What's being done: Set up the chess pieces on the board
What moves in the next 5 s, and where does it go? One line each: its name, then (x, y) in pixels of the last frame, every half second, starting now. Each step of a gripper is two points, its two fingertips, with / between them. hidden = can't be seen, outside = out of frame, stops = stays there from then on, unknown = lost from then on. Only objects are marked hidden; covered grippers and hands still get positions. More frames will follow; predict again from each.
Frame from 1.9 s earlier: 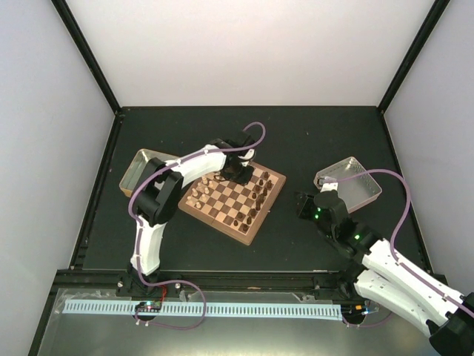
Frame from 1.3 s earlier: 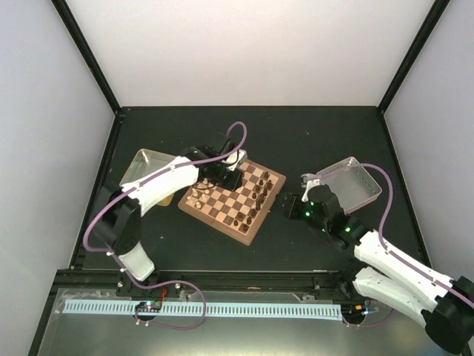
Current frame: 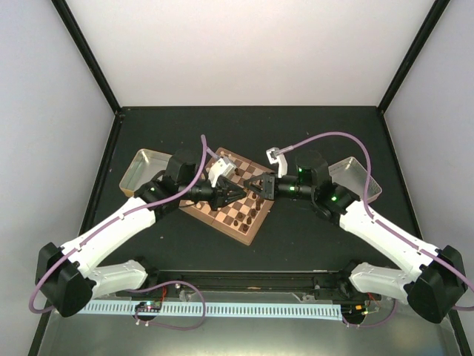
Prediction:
robot's left gripper: (243, 191)/(245, 194) (235, 189)/(238, 191) (201, 175)/(204, 177) stops
robot's right gripper: (244, 183)/(247, 183) (253, 179)/(255, 178) (249, 180)/(252, 179) (238, 193)/(240, 192) (233, 196)/(240, 192) (233, 197)/(240, 194) (239, 195)/(241, 194) (278, 169)/(280, 169) (275, 176)/(277, 176) (273, 175)/(276, 175) (270, 174)/(277, 174)

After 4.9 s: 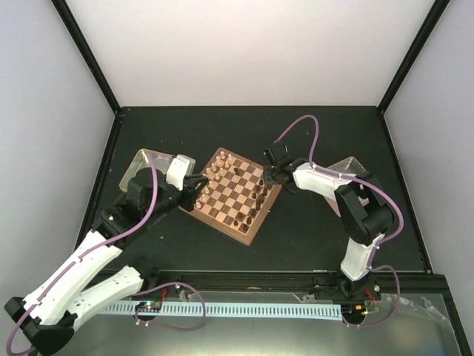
robot's left gripper: (202, 177)/(206, 179) (210, 180)/(213, 182) (224, 178)/(227, 178) (233, 179)/(234, 176) (235, 182)/(235, 179) (234, 183)/(234, 179) (234, 181)/(235, 177) (233, 180)/(233, 175) (218, 187)/(223, 176) (178, 178)/(196, 178) (175, 187)/(196, 191)
robot's right gripper: (271, 174)/(277, 174) (268, 161)/(282, 161) (253, 184)/(263, 178) (235, 186)/(244, 174) (229, 186)/(237, 177) (231, 184)/(237, 177) (230, 184)/(237, 177) (233, 180)/(235, 179) (238, 173)/(240, 171) (239, 194)/(241, 193) (244, 203)/(246, 202)

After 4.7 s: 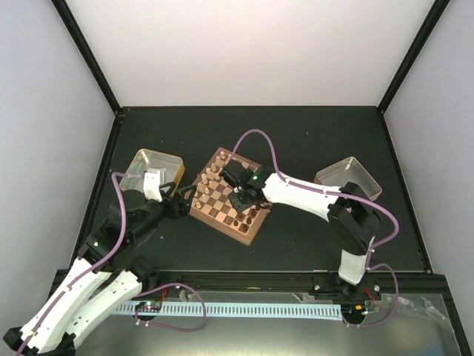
robot's left gripper: (174, 184)/(195, 187) (175, 188)/(196, 192) (175, 189)/(197, 193) (176, 190)/(198, 193) (172, 188)/(195, 191) (172, 187)/(194, 190) (174, 188)/(196, 191) (176, 188)/(197, 191) (194, 191)/(213, 190) (214, 189)/(224, 184) (225, 189)/(228, 187)
robot's right gripper: (241, 200)/(243, 199) (247, 201)/(248, 200) (247, 200)/(249, 199) (245, 201)/(250, 198) (233, 182)/(244, 178) (232, 173)/(240, 170) (233, 173)/(239, 171) (237, 172)/(238, 171) (236, 176)/(238, 175) (226, 190)/(226, 188) (225, 193)/(226, 191)

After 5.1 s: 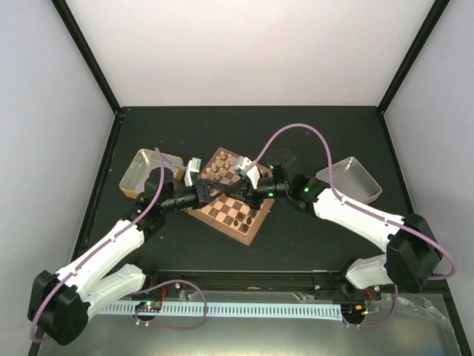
robot's left gripper: (226, 189)/(228, 188) (225, 187)/(226, 185) (224, 182)/(225, 180) (224, 182)/(224, 179) (224, 181)/(224, 179) (223, 179)/(223, 177) (212, 186)/(217, 180) (170, 191)/(188, 187) (160, 192)/(181, 192) stops
robot's right gripper: (226, 193)/(226, 192) (226, 193)/(230, 187) (225, 181)/(226, 181) (226, 183)/(228, 182) (225, 184)/(226, 184) (224, 184)/(224, 184) (225, 185)/(226, 185) (241, 198)/(242, 197) (246, 207)/(247, 206) stops

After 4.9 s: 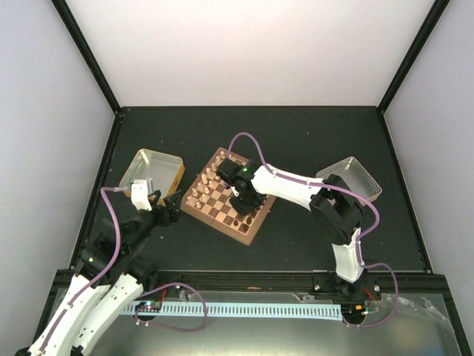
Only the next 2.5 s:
robot's right gripper: (246, 210)/(249, 208) (245, 210)/(249, 206) (244, 208)/(247, 206) (242, 208)/(246, 204) (240, 191)/(249, 186) (282, 178)/(300, 174)

